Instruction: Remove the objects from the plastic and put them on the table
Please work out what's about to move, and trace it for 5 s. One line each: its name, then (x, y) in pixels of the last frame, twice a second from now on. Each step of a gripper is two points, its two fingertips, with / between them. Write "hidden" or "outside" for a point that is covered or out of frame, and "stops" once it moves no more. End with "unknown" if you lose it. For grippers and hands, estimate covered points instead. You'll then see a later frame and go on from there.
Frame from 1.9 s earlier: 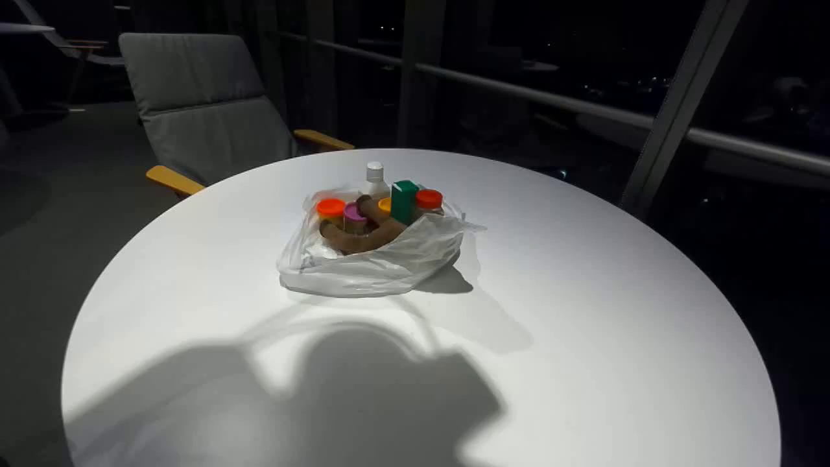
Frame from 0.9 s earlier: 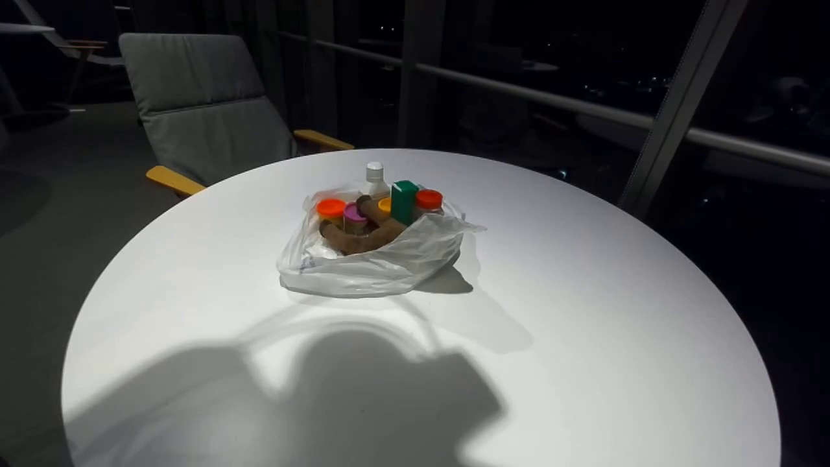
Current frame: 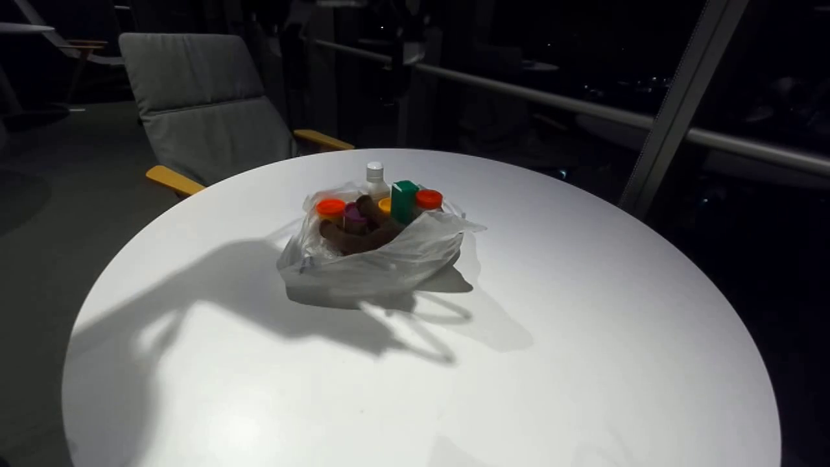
green box: (403, 213) (403, 213) (403, 213) (403, 213) (403, 213) (402, 213) (403, 211) (405, 171) (453, 132) (492, 126) (504, 185)
gripper: (402, 97)/(306, 91) (380, 182)/(322, 165) (393, 184)/(348, 165) (399, 189)/(361, 169) (410, 198)/(374, 180) (407, 201)/(386, 190) (408, 197)/(395, 190) (408, 154)/(395, 148) (444, 97)/(429, 90) (528, 101)/(510, 90) (545, 191)/(527, 175)

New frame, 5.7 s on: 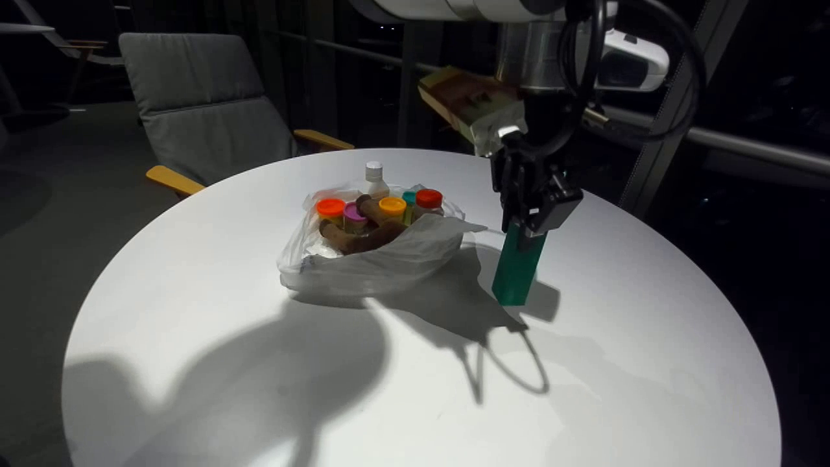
gripper: (527, 249)/(512, 233) (526, 269)/(512, 254) (535, 269)/(511, 244) (555, 234)/(514, 202) (522, 155)/(479, 136) (463, 151)/(422, 135) (451, 179)/(409, 162) (447, 193)/(405, 177) (447, 193)/(405, 177) (446, 207)/(405, 191) (447, 208)/(413, 194)

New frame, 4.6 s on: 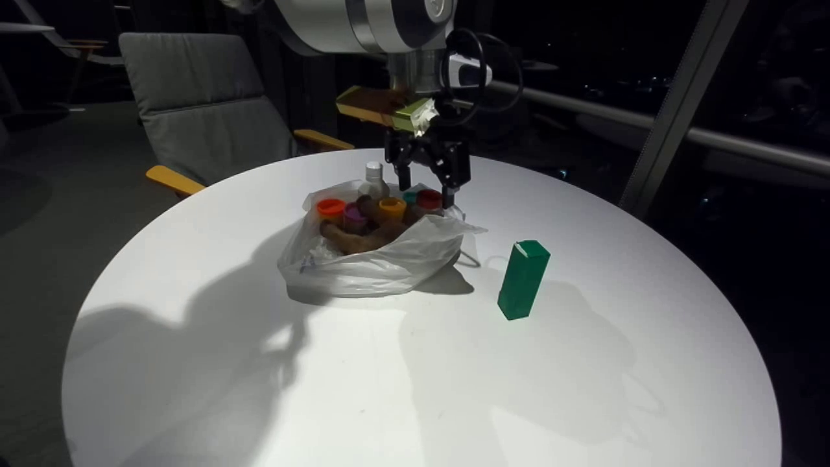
spice jar with red lid: (427, 222) (427, 222) (425, 222) (426, 207) (426, 193) (403, 200) (381, 243) (397, 288) (431, 320) (441, 323) (446, 322)
gripper: (448, 206)/(407, 191) (443, 211)/(414, 198) (437, 213)/(417, 204) (437, 199)/(419, 189) (436, 177)/(422, 165) (409, 188)/(399, 172) (356, 238)/(355, 212) (401, 297)/(396, 264) (432, 326)/(421, 296) (459, 320)/(441, 284) (462, 303)/(431, 256)

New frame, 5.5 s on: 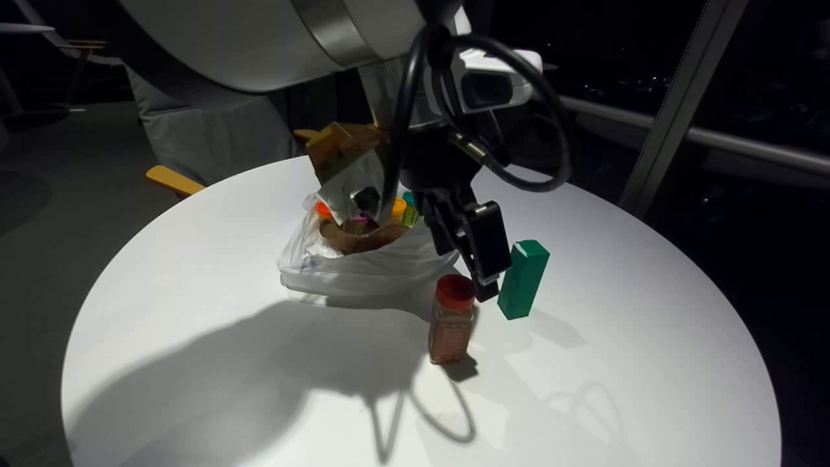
brown plush moose: (381, 233) (381, 233) (381, 233) (381, 233) (381, 233) (381, 233) (381, 233) (381, 233) (381, 234) (384, 227) (397, 207)
gripper: (487, 294)/(447, 253) (392, 167)/(357, 156) (387, 139)/(351, 130) (396, 188)/(370, 165) (383, 207)/(370, 180) (378, 219)/(376, 191) (394, 234)/(395, 206) (392, 246)/(391, 219) (398, 253)/(395, 231) (399, 238)/(398, 231) (396, 202)/(395, 199)

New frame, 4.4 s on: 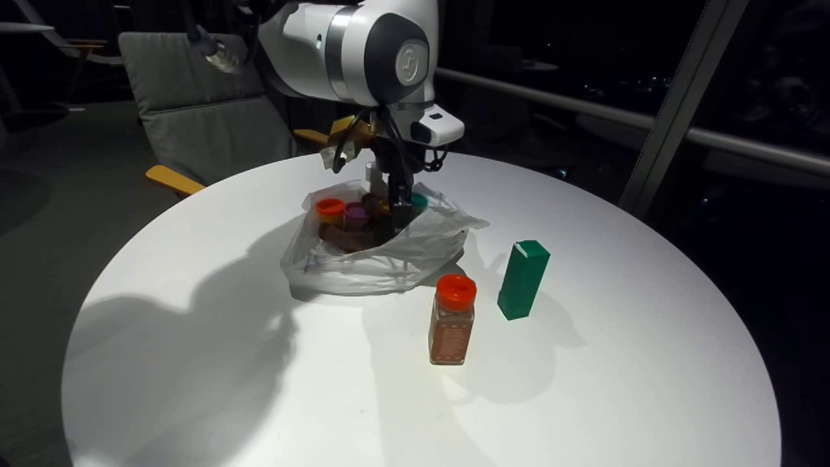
brown plush moose: (383, 230) (390, 215) (436, 167) (494, 120) (550, 114) (503, 195) (406, 282) (361, 348) (370, 359) (379, 370) (386, 379)
gripper: (399, 243)/(398, 233) (396, 211)/(395, 207) (421, 165)/(420, 161) (489, 101)/(488, 95) (544, 110)/(545, 103) (476, 187)/(482, 178) (401, 269)/(405, 259) (363, 332)/(365, 320) (334, 333)/(338, 290) (250, 297)/(267, 251) (345, 170)/(336, 145)

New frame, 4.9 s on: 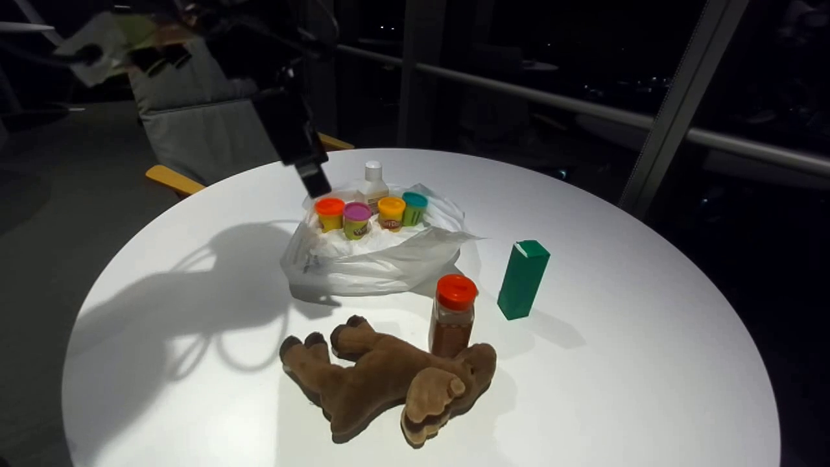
white plastic bottle: (373, 191) (373, 191) (373, 191) (373, 191) (373, 191) (373, 191) (371, 190) (371, 187) (379, 162) (358, 131) (313, 139)
gripper: (327, 188)/(323, 160) (387, 140)/(358, 123) (411, 166)/(369, 151) (409, 156)/(365, 145) (393, 159)/(354, 146) (392, 167)/(357, 153) (381, 178)/(365, 170) (381, 176)/(369, 170) (391, 149)/(381, 144) (377, 106)/(366, 102) (324, 118)/(312, 115)

